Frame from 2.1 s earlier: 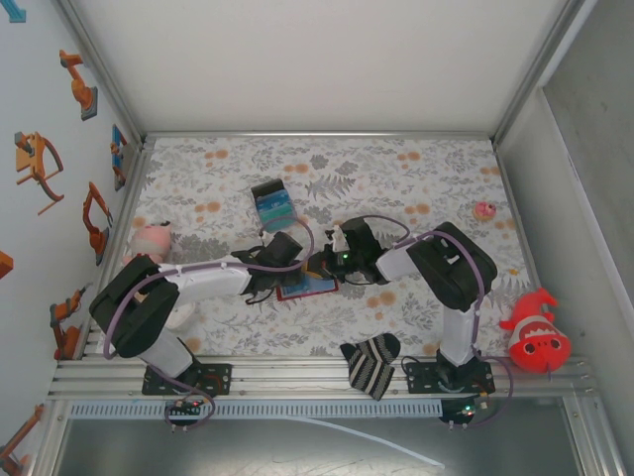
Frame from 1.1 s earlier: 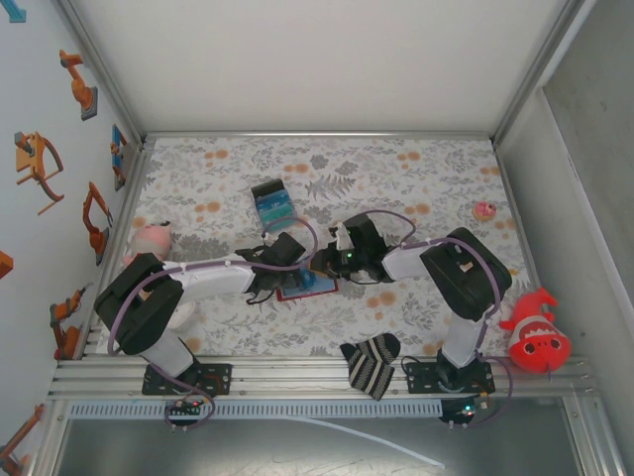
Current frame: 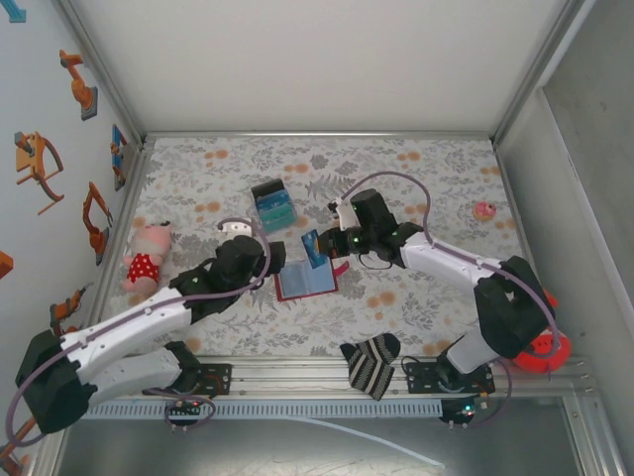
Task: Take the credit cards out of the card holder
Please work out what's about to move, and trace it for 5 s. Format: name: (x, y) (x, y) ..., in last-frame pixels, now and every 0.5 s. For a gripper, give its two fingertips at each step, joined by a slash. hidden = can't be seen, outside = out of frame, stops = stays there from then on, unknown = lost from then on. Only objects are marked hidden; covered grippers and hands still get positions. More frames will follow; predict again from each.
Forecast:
blue credit card: (314, 248) (311, 240) (305, 249) (304, 259) (294, 256) (282, 250) (271, 244) (271, 239) (276, 244) (298, 252) (301, 255)
robot's left gripper: (241, 245)/(276, 245) (231, 231)/(266, 246) (266, 233)/(287, 261) (285, 243)/(293, 261) (296, 261)/(296, 261) (282, 256)/(282, 256) (260, 249)/(260, 249) (263, 245)/(263, 245) (250, 230)/(272, 252) (251, 224)/(276, 251) (293, 239)/(299, 259)
robot's right gripper: (316, 245)/(316, 245) (313, 235)/(313, 235) (305, 245)/(305, 245) (304, 257)/(304, 257) (304, 260)/(304, 260) (310, 246)/(316, 233) (300, 235)/(303, 223) (283, 240)/(282, 233) (287, 240)/(287, 240) (305, 249)/(305, 249) (308, 254)/(308, 254)

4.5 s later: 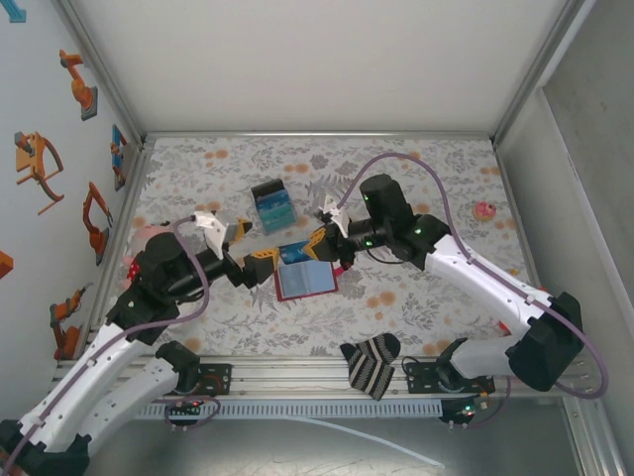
blue credit card: (298, 252) (301, 255) (300, 252) (283, 221) (272, 195) (272, 196) stops
robot's left gripper: (252, 224)/(276, 251) (293, 239)/(299, 259) (299, 255)/(299, 255) (279, 223)/(279, 223) (273, 194)/(273, 194) (276, 197)/(276, 197) (272, 194)/(272, 194) (270, 193)/(273, 201) (261, 183)/(273, 200) (230, 212)/(259, 225) (184, 230)/(217, 227)
robot's right gripper: (305, 249)/(305, 249) (308, 254)/(308, 254) (309, 253)/(310, 250) (325, 218)/(342, 202) (342, 212)/(365, 201) (346, 209)/(369, 199) (345, 209)/(368, 199) (343, 211)/(367, 201) (342, 215)/(361, 207) (313, 249)/(328, 242) (292, 279)/(302, 273)

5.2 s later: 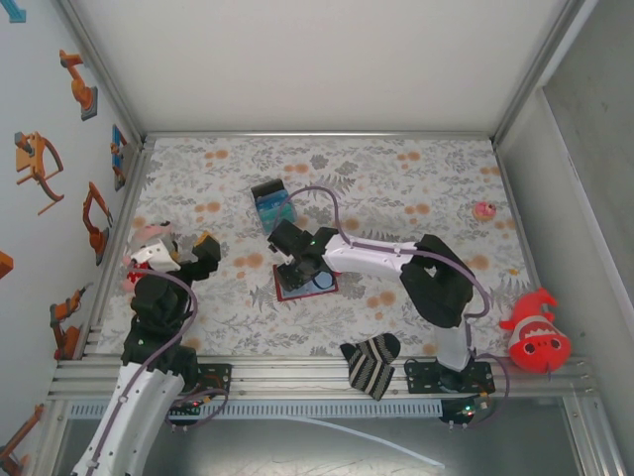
robot's left gripper: (174, 241)/(207, 234) (176, 250)/(208, 241) (179, 252)/(211, 242) (178, 251)/(209, 241) (191, 245)/(224, 240) (235, 247)/(270, 257) (251, 259)/(283, 270) stops
robot's right gripper: (286, 282)/(296, 275) (282, 288)/(297, 278) (282, 291)/(297, 280) (289, 284)/(297, 278) (304, 275)/(314, 269) (332, 262)/(343, 259) (322, 250)/(331, 249) (312, 269)/(316, 269) stops

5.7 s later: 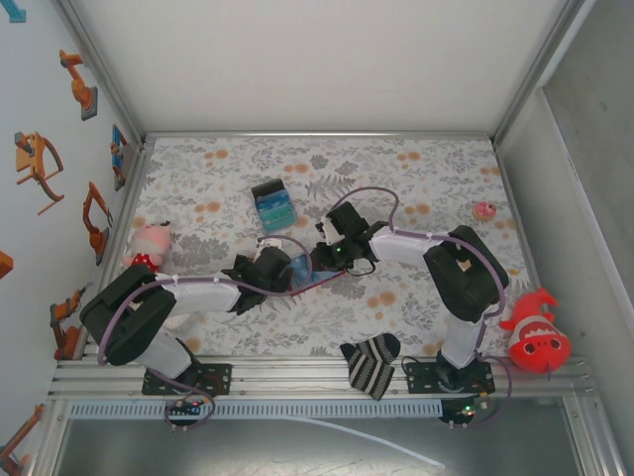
blue credit card: (300, 271) (301, 270) (301, 270) (302, 269) (303, 268) (305, 267) (308, 265) (310, 264) (313, 262) (315, 254) (306, 247)
robot's left gripper: (250, 260)/(282, 270) (250, 260)/(282, 270) (250, 259)/(282, 270) (250, 259)/(281, 270) (249, 258)/(280, 269) (261, 244)/(293, 257) (267, 248)/(297, 262) (267, 248)/(297, 262) (267, 248)/(296, 262) (259, 246)/(290, 260) (229, 236)/(263, 246)
robot's right gripper: (310, 267)/(314, 267) (310, 271)/(314, 271) (308, 270)/(311, 270) (312, 267)/(312, 267) (317, 266)/(317, 266) (317, 266)/(317, 266) (321, 265)/(321, 265) (318, 260)/(321, 261) (317, 260)/(317, 260) (324, 252)/(324, 252) (317, 244)/(317, 244)

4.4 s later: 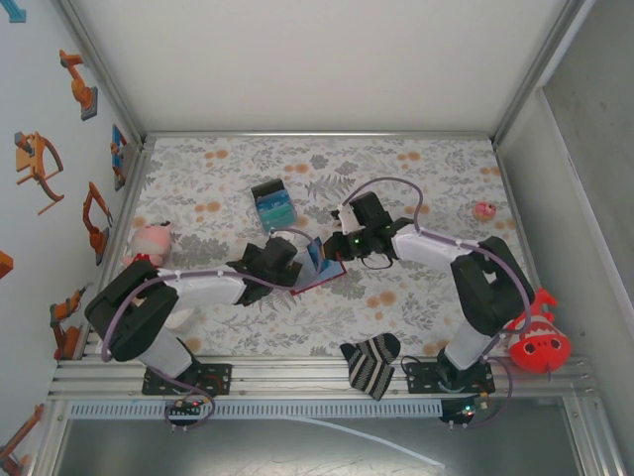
blue credit card: (317, 255) (308, 249) (301, 249) (299, 257) (300, 261) (299, 262) (290, 255) (279, 244) (276, 236) (282, 242) (292, 252)
robot's left gripper: (261, 249)/(291, 264) (233, 236)/(268, 245) (240, 237)/(266, 252) (267, 243)/(282, 261) (279, 249)/(289, 268) (294, 264)/(294, 264) (285, 261)/(285, 261) (269, 251)/(269, 251) (272, 245)/(272, 245) (262, 236)/(273, 251) (280, 238)/(287, 251)
robot's right gripper: (323, 254)/(323, 254) (323, 246)/(323, 246) (306, 248)/(306, 248) (306, 255)/(306, 255) (306, 260)/(306, 260) (307, 260)/(307, 260) (310, 248)/(317, 237) (301, 236)/(307, 226) (287, 234)/(287, 231) (293, 240)/(293, 240) (300, 251)/(300, 251)

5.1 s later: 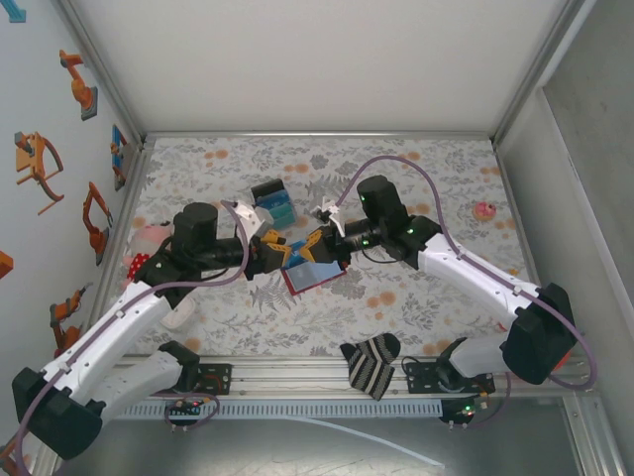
blue credit card: (294, 254) (289, 239) (283, 221) (276, 203) (272, 193) (272, 197) stops
robot's left gripper: (284, 242)/(289, 251) (294, 252)/(294, 252) (292, 248)/(292, 248) (274, 204)/(274, 204) (275, 188)/(275, 188) (274, 195)/(274, 195) (273, 196)/(274, 199) (269, 187)/(277, 205) (249, 189)/(271, 211) (220, 216)/(251, 227) (187, 240)/(219, 234)
robot's right gripper: (300, 252)/(300, 252) (303, 252)/(303, 252) (304, 245)/(310, 231) (315, 227)/(342, 203) (332, 213)/(366, 196) (339, 211)/(374, 197) (342, 210)/(376, 197) (341, 213)/(372, 200) (335, 236)/(358, 225) (317, 258)/(336, 246) (302, 270)/(312, 262)

